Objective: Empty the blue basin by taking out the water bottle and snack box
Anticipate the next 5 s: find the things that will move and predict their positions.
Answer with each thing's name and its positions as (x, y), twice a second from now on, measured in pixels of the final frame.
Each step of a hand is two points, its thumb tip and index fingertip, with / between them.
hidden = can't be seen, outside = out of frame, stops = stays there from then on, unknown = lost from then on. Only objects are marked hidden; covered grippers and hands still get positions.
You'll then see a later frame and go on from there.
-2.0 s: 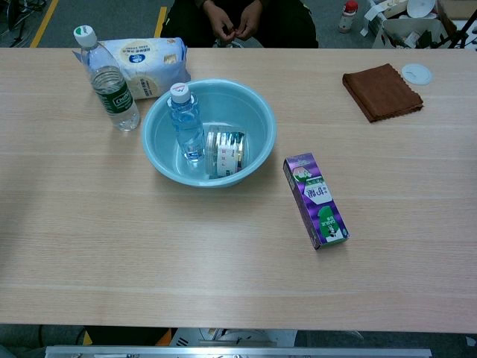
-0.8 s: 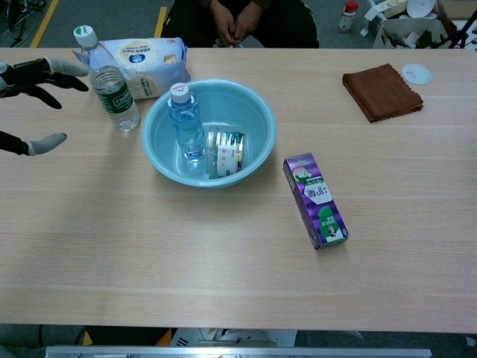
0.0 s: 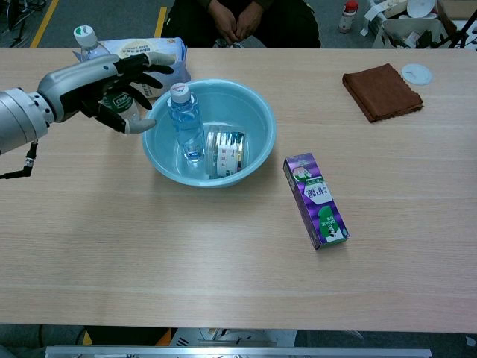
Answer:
clear blue water bottle: (187, 124) (191, 124) (194, 127) (194, 130) (193, 132) (192, 134) (189, 120) (164, 96) (113, 78) (72, 114) (70, 135)
left robot hand: (155, 122)/(174, 60) (178, 122)/(196, 66) (198, 126)/(213, 76) (205, 130)/(219, 90) (208, 129)/(221, 104) (209, 128)/(219, 110) (206, 112)/(215, 97) (180, 85)/(190, 70) (129, 68)/(140, 51) (86, 106)/(96, 89) (84, 127)/(93, 109)

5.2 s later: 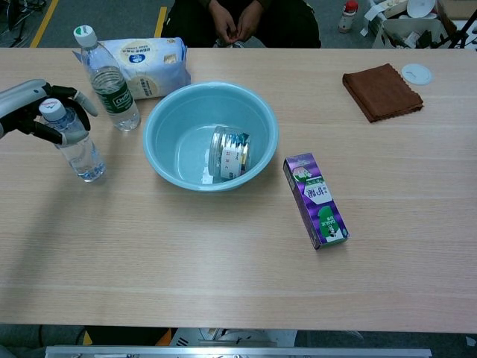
clear blue water bottle: (74, 142) (81, 154) (84, 163) (86, 168) (91, 172) stops
left robot hand: (87, 133)/(96, 115) (83, 136)/(95, 110) (84, 146)/(97, 116) (87, 154)/(96, 102) (83, 146)/(94, 86) (41, 123)/(50, 51) outside outside outside outside outside
right robot hand: outside outside outside outside outside (446, 89)/(385, 26) (359, 100)/(309, 50) (282, 123)/(240, 90) (260, 143)/(219, 119) (252, 151)/(213, 131) (245, 154)/(208, 137)

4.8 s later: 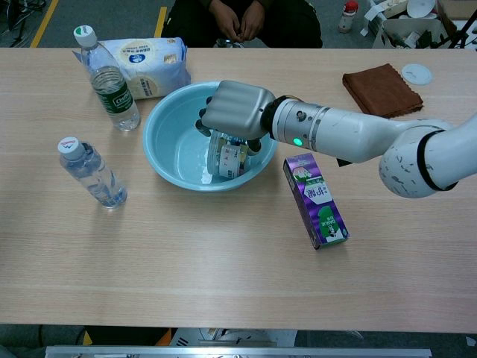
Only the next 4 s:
clear plastic snack jar: (228, 153) (221, 153) (218, 128) (281, 83) (331, 111) (333, 126) (328, 133) stops
right robot hand: (248, 153)/(209, 135) (239, 157)/(205, 139) (238, 133)/(204, 107) (301, 94)/(271, 59) (347, 120)/(322, 93) (349, 134)/(325, 108) (353, 133)/(314, 89) (420, 101)/(397, 52) outside
human hand on the left: (239, 30)/(238, 41) (239, 29)/(241, 39) (239, 22)/(242, 34) (241, 21)/(242, 30) (245, 23)/(245, 30) (243, 28)/(244, 35) stops
human hand on the right: (242, 32)/(242, 40) (244, 34)/(244, 41) (245, 30)/(245, 38) (247, 27)/(247, 36) (249, 26)/(249, 35) (248, 31)/(247, 39) (249, 30)/(247, 38) (249, 33)/(248, 40) (249, 36)/(251, 43)

